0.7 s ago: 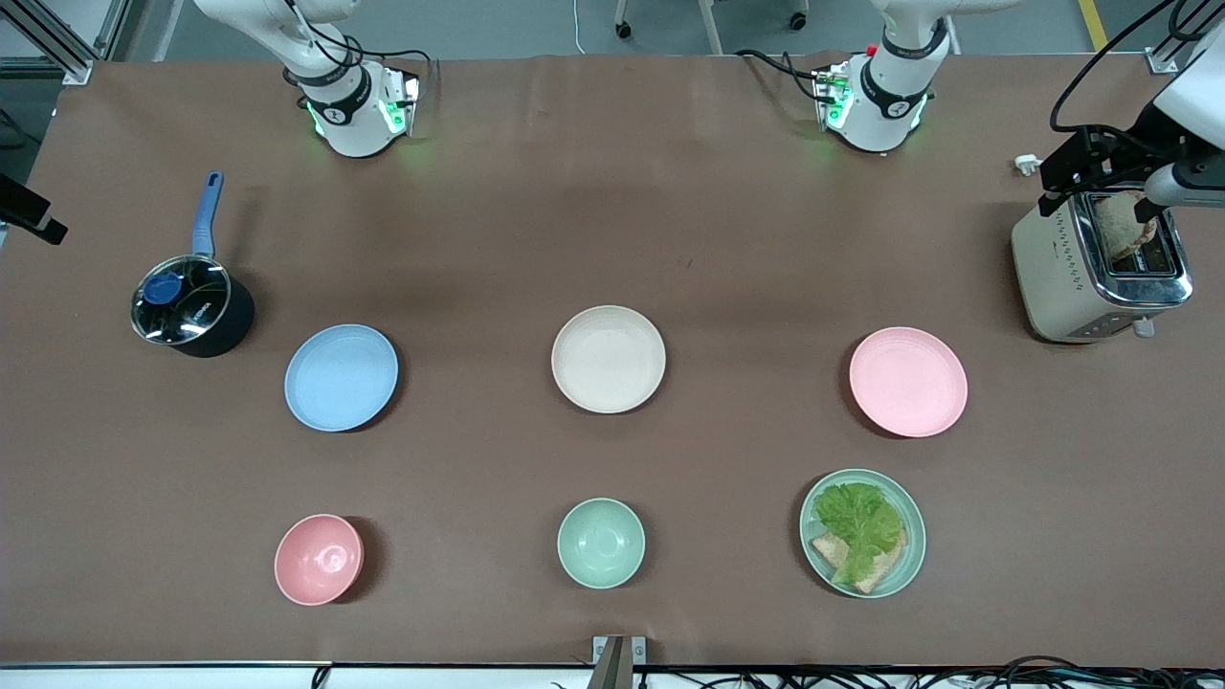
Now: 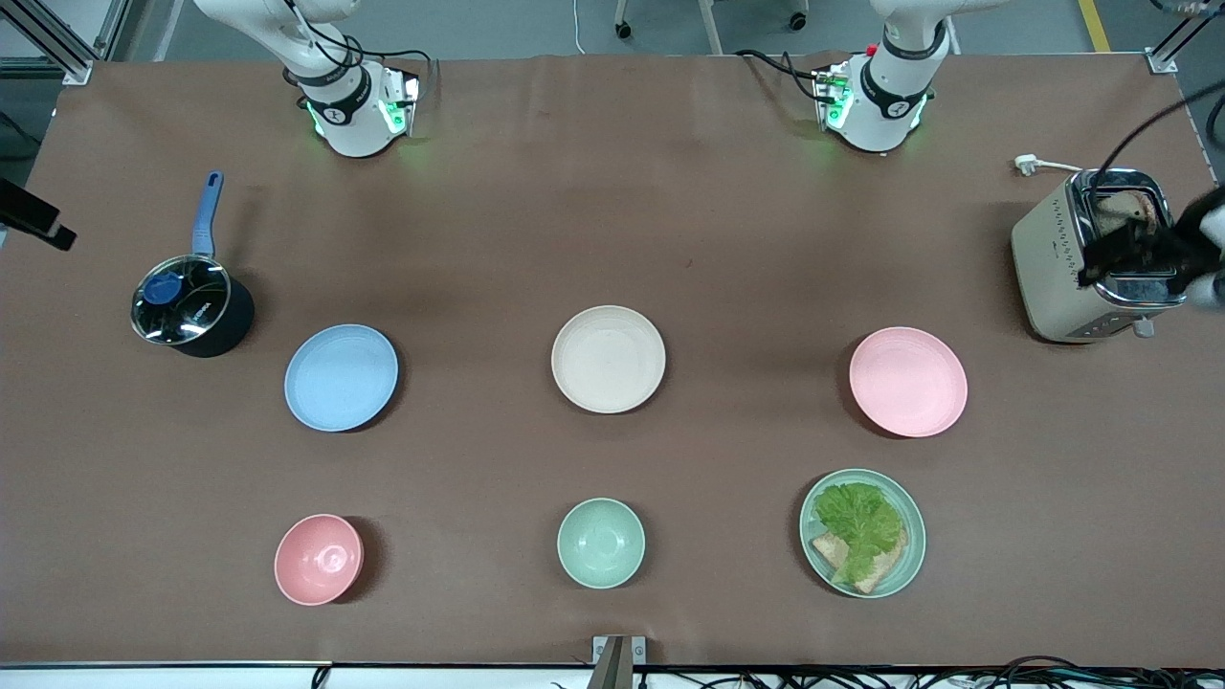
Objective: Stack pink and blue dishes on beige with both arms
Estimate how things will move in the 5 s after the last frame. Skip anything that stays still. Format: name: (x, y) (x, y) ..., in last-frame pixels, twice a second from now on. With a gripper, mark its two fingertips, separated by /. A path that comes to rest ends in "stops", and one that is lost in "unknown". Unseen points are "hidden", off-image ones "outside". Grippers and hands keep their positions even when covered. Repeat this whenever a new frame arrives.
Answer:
pink plate: (907, 381) (907, 381) (907, 381) (891, 381) (860, 380) (829, 379) (738, 367) (638, 352) (617, 353) stops
blue plate: (341, 377) (341, 377) (341, 377) (341, 378) (342, 381) (342, 384) (328, 382) (335, 376) (438, 361) (521, 331) (573, 323)
robot's left gripper: (1082, 279)/(1164, 286) (1009, 368)/(1072, 377) (970, 388)/(1015, 397) (954, 394)/(982, 400) (956, 402)/(959, 403) (919, 402)/(921, 403) (770, 358)/(773, 358) (686, 349)/(688, 350) (668, 351)/(671, 351) (659, 355)/(678, 357) (712, 379)/(768, 377)
robot's right gripper: outside/(70, 243) (140, 342)/(202, 350) (236, 390)/(287, 391) (268, 402)/(307, 401) (285, 401)/(308, 401) (293, 392)/(300, 392) (266, 385)/(269, 384) (262, 377)/(264, 377) (371, 359)/(373, 359) (462, 321)/(464, 321) (518, 317)/(520, 317)

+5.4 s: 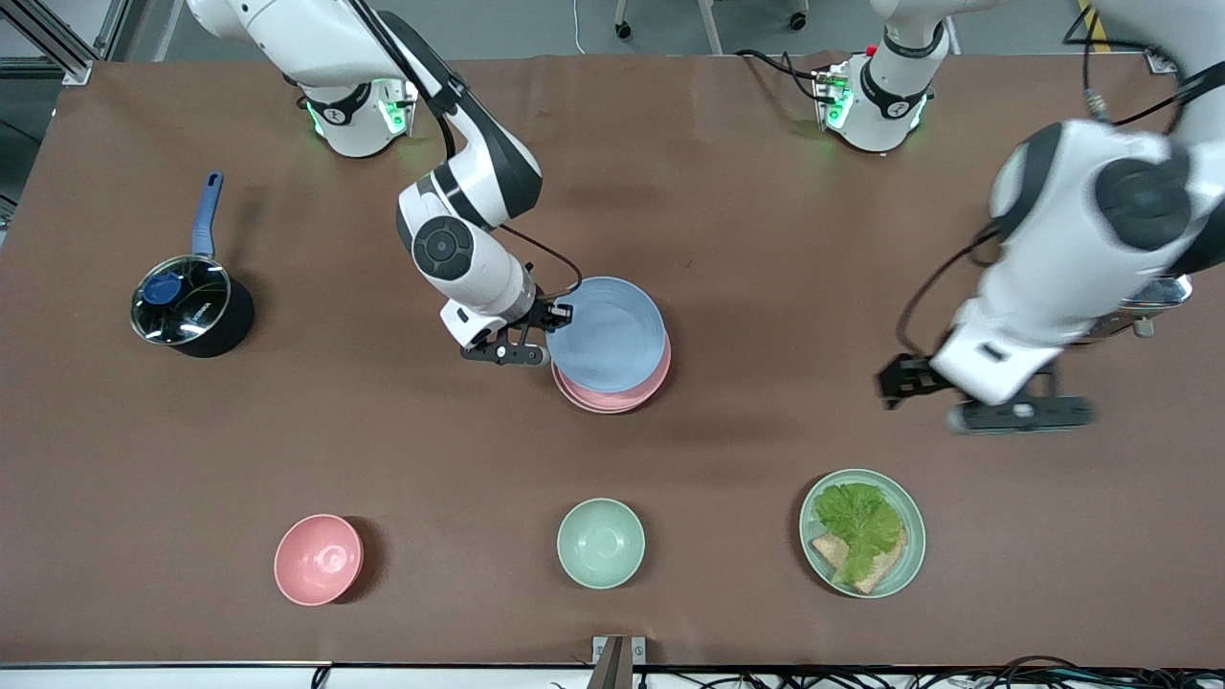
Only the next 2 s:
robot's left gripper: (891, 402)/(961, 399) (1061, 357)/(1153, 362) (1104, 279)/(1200, 286) (1089, 219)/(1182, 224) (1065, 190)/(1154, 193)
robot's right gripper: (550, 326)/(552, 326) (555, 332)/(557, 332) (544, 334)/(572, 336) (453, 354)/(510, 362) (220, 337)/(281, 360)

